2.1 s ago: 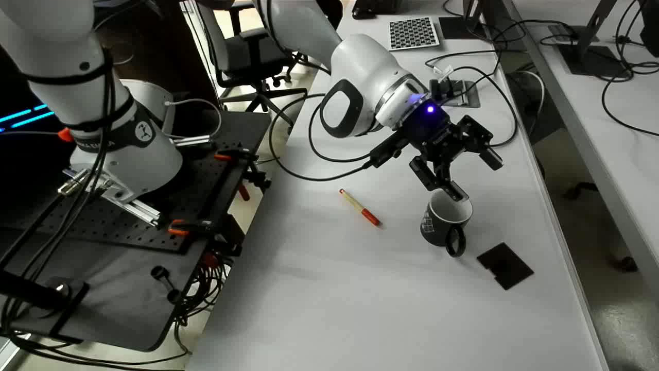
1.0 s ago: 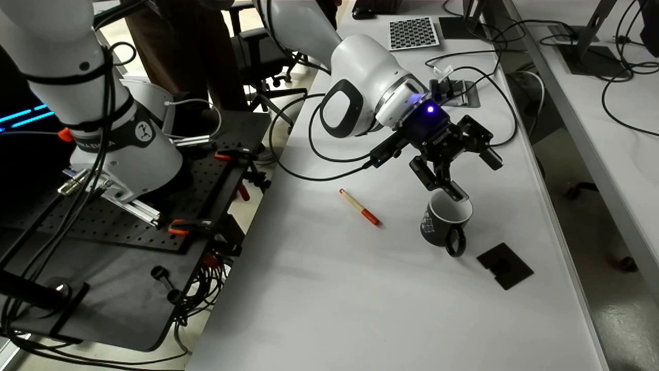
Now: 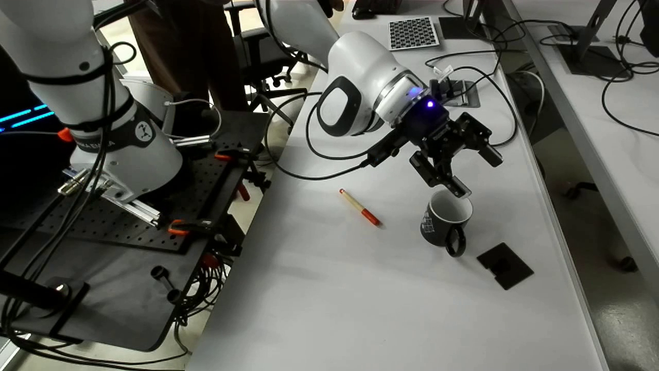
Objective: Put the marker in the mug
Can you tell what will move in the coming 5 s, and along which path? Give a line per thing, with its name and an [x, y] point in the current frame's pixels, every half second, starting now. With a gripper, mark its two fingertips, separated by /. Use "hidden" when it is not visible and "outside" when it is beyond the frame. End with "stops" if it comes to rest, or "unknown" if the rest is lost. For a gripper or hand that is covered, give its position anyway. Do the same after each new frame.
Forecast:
gripper: [469, 194]/[498, 164] [475, 176]/[494, 151] [485, 160]/[495, 139] [481, 156]/[484, 138] [461, 163]/[459, 148] [456, 164]/[455, 149] [436, 177]/[436, 162] [395, 194]/[401, 177] [376, 186]/[384, 168] [375, 185]/[384, 166] [364, 189]/[380, 170]

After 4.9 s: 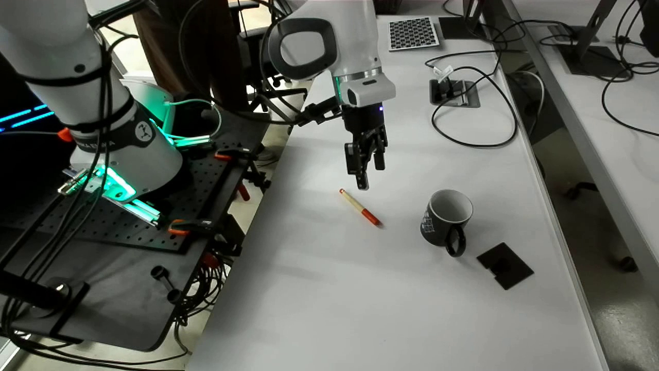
gripper: [366, 189]/[381, 170] [359, 186]/[381, 167] [353, 194]/[380, 177] [345, 198]/[373, 182] [345, 202]/[374, 185] [345, 203]/[374, 187] [347, 209]/[376, 193] [353, 217]/[380, 201] [353, 222]/[380, 206] [359, 226]/[379, 215] [369, 224]/[375, 221]

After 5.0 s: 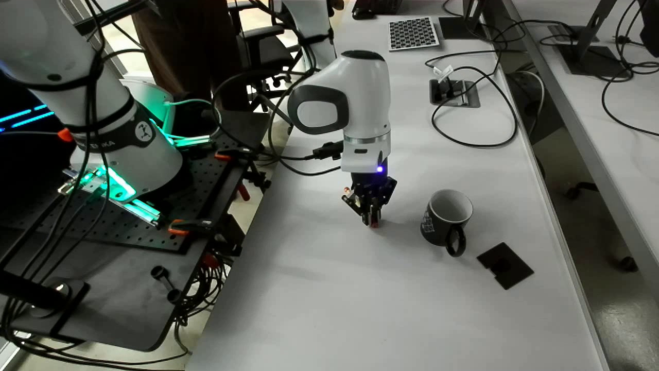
orange and yellow marker: [361, 208] [361, 208] [363, 205] [367, 196] [368, 186] [368, 181] [377, 175] [419, 153] [439, 139] [443, 141] [450, 142]
gripper: [369, 224]/[375, 221] [369, 224]/[375, 221] [372, 223]/[378, 220] [376, 213]/[383, 210] [380, 198]/[387, 194] [379, 196]/[386, 193] [388, 191]/[395, 187] [434, 161]/[441, 155] [457, 142]/[463, 135] [458, 143]/[465, 137] [468, 146]/[475, 139]

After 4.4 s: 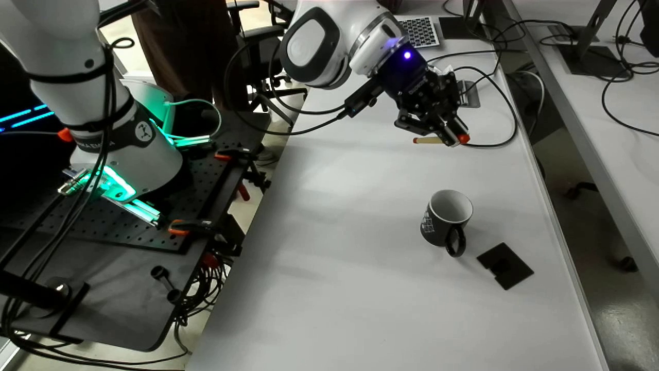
orange and yellow marker: [442, 140] [449, 142] [456, 144] [459, 147] [457, 150] [457, 151] [463, 155] [465, 157] [470, 164] [479, 173] [481, 176]
gripper: [458, 144]/[464, 137] [463, 146]/[470, 139] [480, 133]/[488, 126] [476, 146]/[483, 139] [473, 148]/[479, 142] [472, 149]/[479, 143] [480, 152]/[487, 145] [483, 156]/[489, 150] [484, 164]/[491, 158] [499, 176]/[507, 169] [499, 177]/[507, 170]

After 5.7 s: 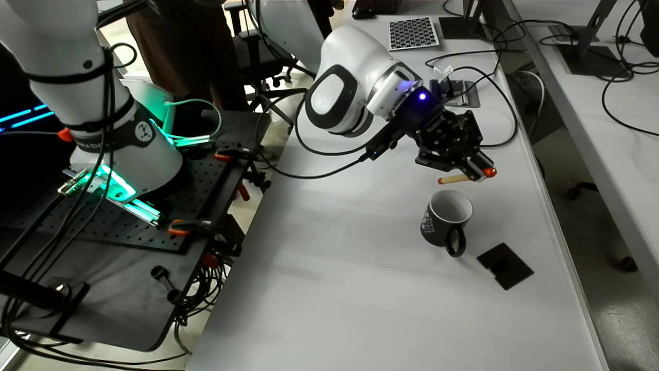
orange and yellow marker: [467, 176] [468, 178] [468, 179] [468, 182] [456, 209] [454, 216] stops
gripper: [484, 178]/[490, 171] [485, 196]/[492, 190] [486, 194]/[493, 188] [484, 182]/[491, 174] [473, 185]/[496, 159] [468, 180]/[496, 148] [468, 180]/[496, 148] [468, 180]/[496, 148] [468, 179]/[496, 147] [495, 103]/[517, 72] [495, 53]/[522, 23]

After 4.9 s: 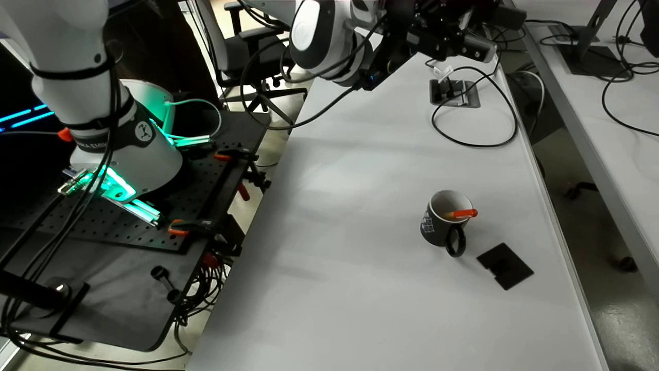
gripper: [496, 54]/[523, 24] [493, 55]/[521, 24] [509, 29]/[535, 1] outside outside outside outside outside outside [524, 16]/outside [513, 22]/outside

